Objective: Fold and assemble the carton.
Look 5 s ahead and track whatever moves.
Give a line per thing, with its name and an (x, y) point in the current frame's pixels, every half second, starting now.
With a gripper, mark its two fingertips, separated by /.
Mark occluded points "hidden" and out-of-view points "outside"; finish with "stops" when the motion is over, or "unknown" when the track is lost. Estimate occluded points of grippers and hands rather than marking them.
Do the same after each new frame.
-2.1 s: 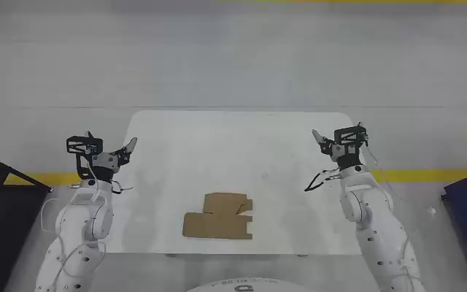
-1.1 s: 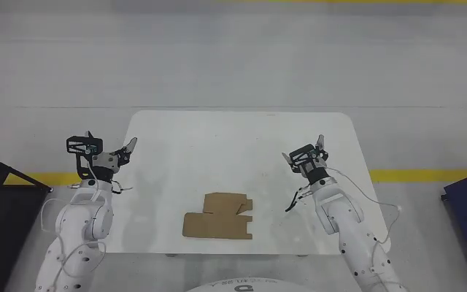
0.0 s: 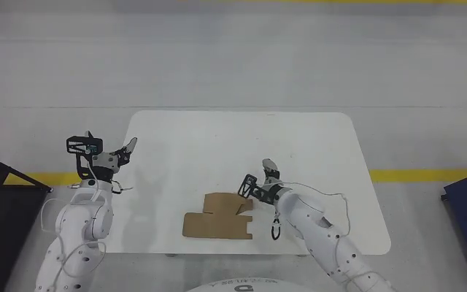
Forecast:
brown cardboard carton: (220, 218) (210, 225) (203, 235) (206, 240) (207, 239) (207, 239) (207, 239) (207, 239) (208, 238) (205, 231) (193, 202)
robot's left gripper: (89, 133)/(139, 139) (89, 133)/(139, 139) (89, 133)/(139, 139) (89, 133)/(139, 139) (81, 129)/(134, 136) (92, 128)/(143, 157) (151, 200)/(165, 235) (161, 223)/(166, 250) (180, 264)/(164, 287) (195, 260)/(182, 276) (193, 264)/(189, 268)
robot's right gripper: (249, 194)/(266, 160) (236, 205)/(247, 169) (226, 212)/(233, 174) (218, 202)/(229, 164) (246, 187)/(276, 156) (252, 187)/(283, 156) stops

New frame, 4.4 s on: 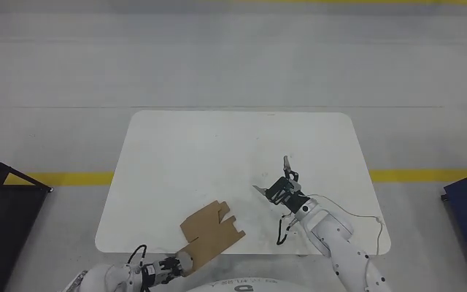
brown cardboard carton: (208, 237) (195, 208) (183, 179) (179, 162) (209, 170) (225, 182) (231, 192) (266, 161) (271, 153) (293, 139) (283, 131)
robot's left gripper: (193, 258)/(180, 274) (195, 265)/(188, 272) (172, 213)/(172, 213) (165, 185)/(165, 186) (195, 176)/(195, 176) (212, 188)/(212, 188) (212, 192)/(212, 192) (135, 163)/(161, 201) (126, 170)/(155, 211) stops
robot's right gripper: (252, 187)/(283, 156) (252, 187)/(283, 156) (252, 187)/(283, 156) (252, 188)/(283, 156) (233, 220)/(248, 175) (221, 218)/(233, 174) (225, 192)/(225, 191) (270, 165)/(271, 165) (278, 157)/(278, 157) (297, 144)/(297, 144) (292, 114)/(292, 114)

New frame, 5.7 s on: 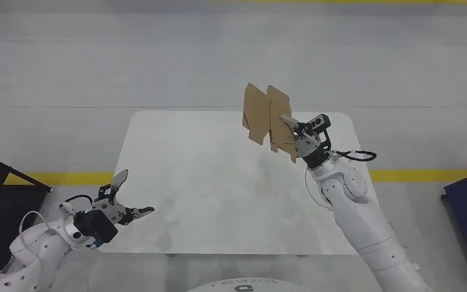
brown cardboard carton: (270, 120) (278, 115) (283, 109) (286, 104) (272, 113) (261, 120) (252, 128) (234, 147) (215, 175) (208, 188) (208, 188)
robot's left gripper: (126, 170)/(155, 211) (126, 170)/(155, 211) (126, 170)/(155, 211) (126, 170)/(155, 211) (126, 170)/(155, 211) (126, 170)/(155, 211) (126, 170)/(155, 211) (128, 168)/(156, 209) (155, 156)/(162, 210) (185, 157)/(184, 207) (193, 178)/(191, 197)
robot's right gripper: (280, 113)/(280, 114) (279, 113)/(279, 114) (273, 123)/(273, 124) (263, 128)/(263, 129) (268, 123)/(267, 123) (269, 115)/(269, 115) (261, 121)/(260, 121) (256, 128)/(256, 128) (217, 181)/(218, 181) (215, 192)/(215, 191) (215, 191)/(215, 191)

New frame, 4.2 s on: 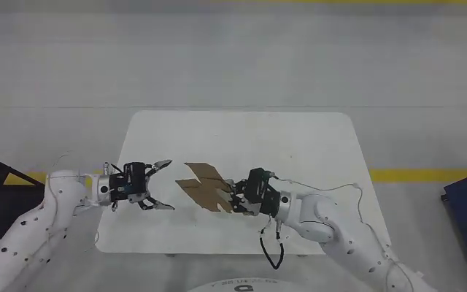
brown cardboard carton: (208, 188) (208, 188) (208, 188) (209, 188) (207, 187) (200, 170) (207, 153) (199, 112) (207, 132) (205, 135) (209, 135)
robot's left gripper: (171, 160)/(174, 211) (191, 164)/(188, 206) (192, 186)/(192, 189) (191, 187)/(191, 187) (190, 180)/(190, 181) (183, 167)/(183, 167) (189, 163)/(189, 163) (186, 134)/(185, 134) (187, 145)/(187, 145) stops
robot's right gripper: (214, 188)/(215, 188) (216, 191)/(216, 190) (214, 191)/(214, 190) (215, 191)/(215, 190) (212, 203)/(223, 176) (233, 194)/(263, 153) (232, 195)/(262, 153) (232, 195)/(262, 153) (239, 182)/(253, 150) (235, 162)/(256, 140) (235, 152)/(259, 135)

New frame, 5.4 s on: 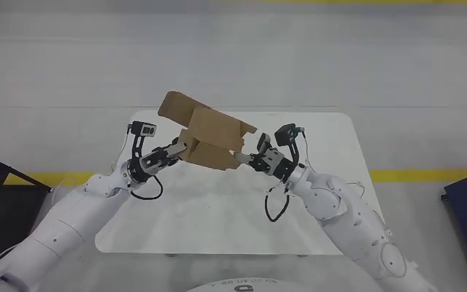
brown cardboard carton: (209, 134) (212, 137) (208, 144) (204, 151) (204, 157) (209, 159) (210, 152) (211, 145) (216, 152) (221, 159) (225, 162)
robot's left gripper: (187, 144)/(187, 144) (192, 149)/(192, 149) (191, 149)/(191, 149) (189, 141)/(189, 141) (191, 143)/(191, 143) (193, 145)/(193, 145) (194, 145)/(193, 145) (190, 142)/(189, 142) (203, 155)/(203, 155) (203, 157)/(203, 156) (207, 159)/(207, 159)
robot's right gripper: (233, 155)/(257, 137) (234, 155)/(256, 137) (229, 177)/(243, 148) (217, 188)/(237, 156) (223, 178)/(243, 146) (228, 176)/(248, 144) (233, 173)/(254, 140) (257, 163)/(280, 133) (240, 173)/(265, 136) (237, 177)/(250, 147) (234, 171)/(239, 158)

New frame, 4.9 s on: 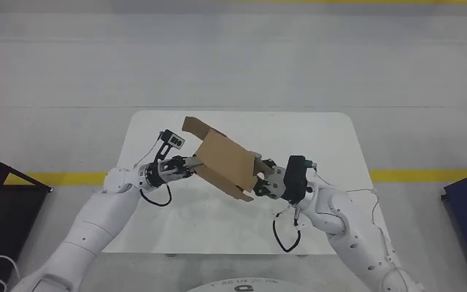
brown cardboard carton: (225, 161) (225, 164) (224, 167) (224, 170) (224, 174) (222, 178) (214, 179) (206, 172) (206, 175) (194, 162) (195, 170)
robot's left gripper: (206, 159)/(206, 159) (193, 145)/(176, 139) (190, 164)/(172, 179) (210, 171)/(199, 196) (219, 178)/(199, 210) (219, 198)/(216, 206) (208, 185)/(208, 185) (200, 177)/(200, 177) (195, 179)/(194, 179) (185, 156)/(184, 156) (179, 163)/(179, 163)
robot's right gripper: (234, 176)/(243, 153) (239, 166)/(239, 165) (240, 163)/(240, 162) (235, 167)/(236, 167) (233, 168)/(233, 168) (233, 167)/(233, 167) (230, 174)/(230, 174) (239, 183)/(241, 165) (243, 167)/(246, 153) (243, 191)/(236, 164) (241, 178)/(239, 153)

